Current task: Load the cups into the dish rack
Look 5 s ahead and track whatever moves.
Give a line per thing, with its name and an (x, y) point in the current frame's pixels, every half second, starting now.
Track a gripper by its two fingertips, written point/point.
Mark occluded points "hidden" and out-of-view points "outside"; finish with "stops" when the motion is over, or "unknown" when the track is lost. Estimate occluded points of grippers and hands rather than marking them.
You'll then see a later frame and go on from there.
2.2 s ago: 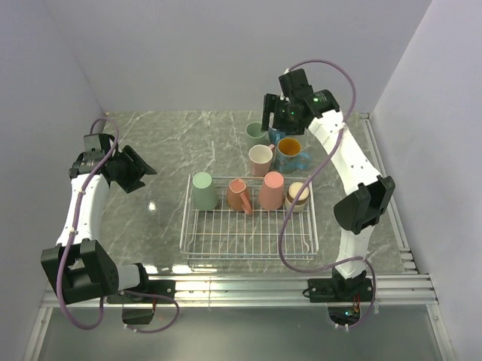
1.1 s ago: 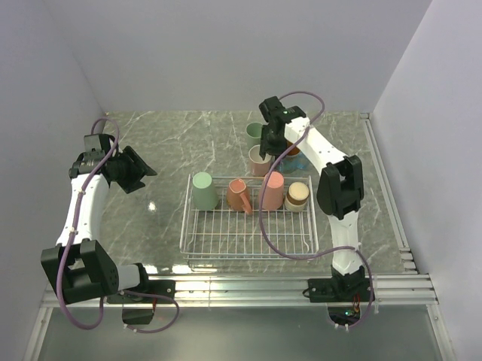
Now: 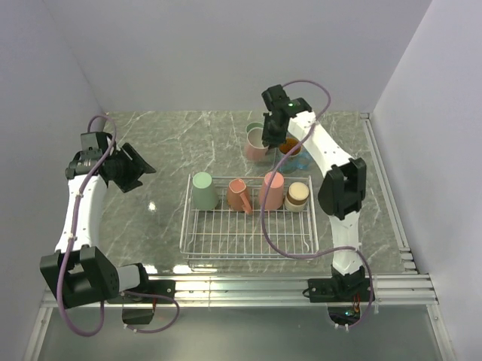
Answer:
light pink mug: (258, 144) (239, 130) (229, 133) (225, 129) (213, 132) (211, 136) (215, 146) (206, 156) (204, 180) (208, 204) (212, 221)
robot's left gripper: (142, 183)/(154, 170) (161, 152)/(168, 137) (204, 146)/(209, 130) (213, 140)/(214, 126) (215, 139)/(214, 127) (213, 145)/(213, 133) (212, 154)/(215, 141) (199, 160)/(209, 149) (191, 180)/(205, 177) (198, 205)/(217, 208) (198, 213)/(219, 221)
robot's right gripper: (266, 147)/(268, 148) (245, 135)/(247, 136) (235, 136)/(236, 137) (230, 133)/(231, 134) (216, 137)/(216, 138) (213, 139)/(214, 143) (224, 142)/(229, 149) (249, 145)/(255, 150) (261, 154)/(269, 160) (264, 164)/(272, 170) (266, 170)/(274, 175)

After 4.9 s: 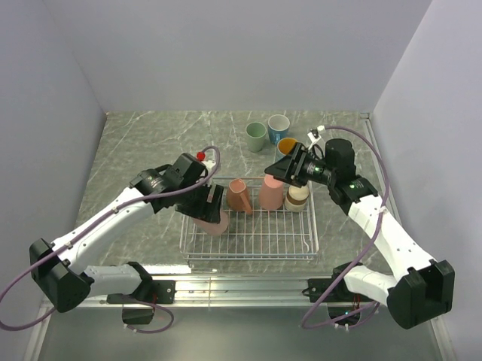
light pink mug: (210, 219) (215, 226) (215, 229) (216, 228) (217, 228) (218, 228) (216, 226) stops
blue butterfly mug: (290, 156) (290, 156) (290, 156) (290, 156) (290, 156) (290, 156) (288, 155) (286, 154) (290, 155) (299, 153) (300, 133)
robot's left gripper: (198, 213)/(219, 220) (203, 219)/(223, 229) (204, 221)/(224, 232) (205, 220)/(228, 232) (207, 219)/(231, 232) (208, 217)/(232, 229) (200, 215)/(226, 227) (194, 211)/(221, 221) (195, 206)/(223, 215) (200, 195)/(229, 203) (214, 169)/(243, 175)
robot's right gripper: (266, 169)/(274, 175) (266, 168)/(274, 174) (272, 143)/(282, 150) (298, 140)/(310, 147) (298, 138)/(310, 143) (297, 144)/(306, 147) (296, 149)/(298, 149) (296, 149)/(297, 149) (301, 156)/(301, 156) (312, 151)/(312, 151) (317, 130)/(318, 130)

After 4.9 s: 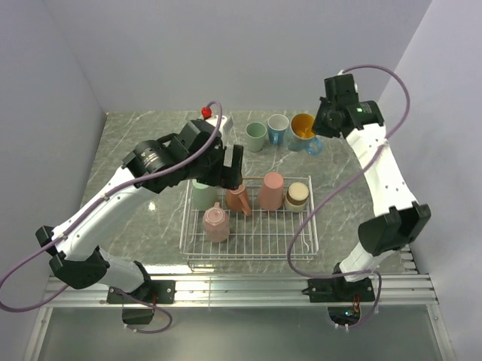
blue butterfly mug: (303, 133) (280, 134) (267, 123) (257, 120) (249, 123) (252, 116) (248, 128) (239, 144) (260, 199) (256, 215) (248, 221)
robot's left gripper: (212, 173)/(241, 180) (219, 159)/(241, 159) (230, 161)/(241, 160) (238, 153)/(248, 151) (241, 138)/(248, 138) (243, 132)/(244, 132) (235, 143)/(238, 143) (227, 158)/(231, 158) (245, 205)/(248, 207) (241, 221)/(245, 223) (237, 226)/(241, 229)
robot's right gripper: (317, 131)/(317, 132) (292, 146)/(292, 147) (284, 128)/(284, 128) (273, 128)/(273, 128) (262, 134)/(261, 135) (259, 131)/(259, 131) (260, 141)/(259, 149) (296, 144)/(300, 154) (304, 149)/(309, 157) (307, 151)/(311, 159) (308, 151)/(312, 159)

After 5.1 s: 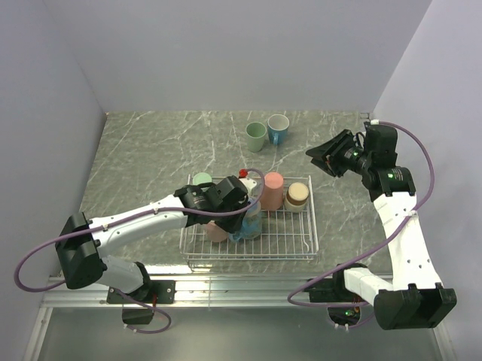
light pink mug: (216, 224) (211, 221) (209, 220) stops
blue butterfly mug: (246, 221) (239, 220) stops
blue mug with red flower: (278, 129) (278, 129) (278, 129) (278, 129) (278, 129) (278, 129) (277, 131) (277, 131) (285, 122) (284, 126) (272, 143)
robot's left gripper: (235, 224)/(239, 227) (224, 224)/(228, 227) (218, 228)/(238, 241) (229, 210)/(252, 225) (232, 190)/(255, 201) (228, 189)/(252, 197) (231, 190)/(255, 198) (226, 193)/(250, 199) (228, 186)/(251, 192) (245, 163)/(259, 165) (248, 163)/(259, 165)
robot's right gripper: (308, 152)/(312, 159) (310, 154)/(315, 161) (311, 155)/(316, 161) (307, 144)/(312, 151) (283, 95)/(293, 102) (281, 116)/(294, 122) (281, 129)/(289, 132) (286, 134)/(287, 135) (316, 99)/(317, 100) (283, 147)/(283, 149) (270, 145)/(269, 146)

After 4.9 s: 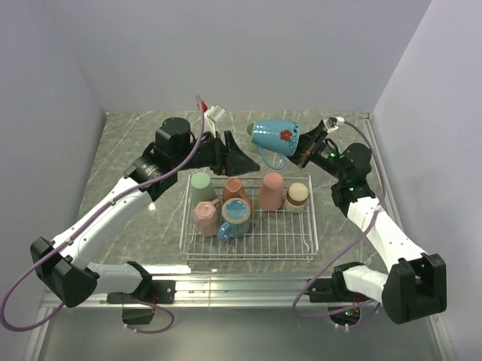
blue mug with red flower: (276, 139) (265, 149) (258, 141) (262, 138) (266, 161) (275, 195) (275, 219) (269, 227) stops
robot's left gripper: (247, 164)/(259, 166) (251, 158)/(258, 160) (254, 159)/(258, 160) (257, 153)/(258, 153) (258, 179)/(261, 179) (270, 208)/(273, 210) (260, 228)/(263, 231) (254, 237)/(257, 239) (250, 236)/(261, 246) (258, 227)/(275, 244) (236, 166)/(260, 174)
robot's right gripper: (275, 140)/(274, 141) (262, 153)/(261, 154) (251, 144)/(250, 145) (252, 133)/(251, 136) (289, 154)/(296, 163) (307, 166)/(317, 174) (308, 171)/(318, 179) (307, 173)/(317, 181) (308, 173)/(317, 181) (309, 174)/(319, 181) (307, 156)/(318, 164)

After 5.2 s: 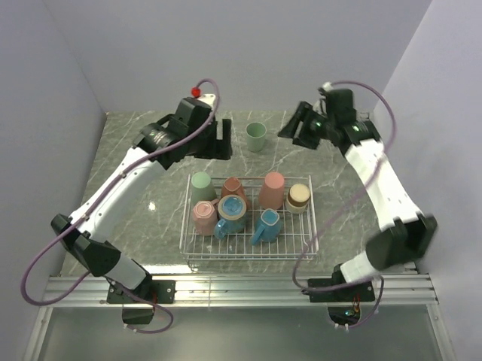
green cup: (255, 136) (255, 136) (254, 137) (251, 135) (266, 118) (266, 131) (266, 144) (260, 148) (255, 151) (258, 153) (260, 155)
robot's left gripper: (206, 150)/(231, 152) (184, 175)/(209, 173) (185, 179)/(209, 177) (190, 182)/(213, 180) (196, 168)/(221, 165) (223, 142)/(236, 138) (237, 147)/(241, 145) (240, 150)/(245, 147) (246, 149)/(248, 147) (248, 152)/(249, 151) (249, 150)/(254, 149)
robot's right gripper: (279, 134)/(293, 141) (260, 123)/(273, 128) (254, 136)/(267, 141) (261, 142)/(261, 142) (288, 114)/(288, 114) (282, 141)/(282, 141) (282, 151)/(282, 151) (276, 155)/(276, 155) (269, 157)/(269, 157) (269, 158)/(269, 158) (301, 160)/(312, 170)

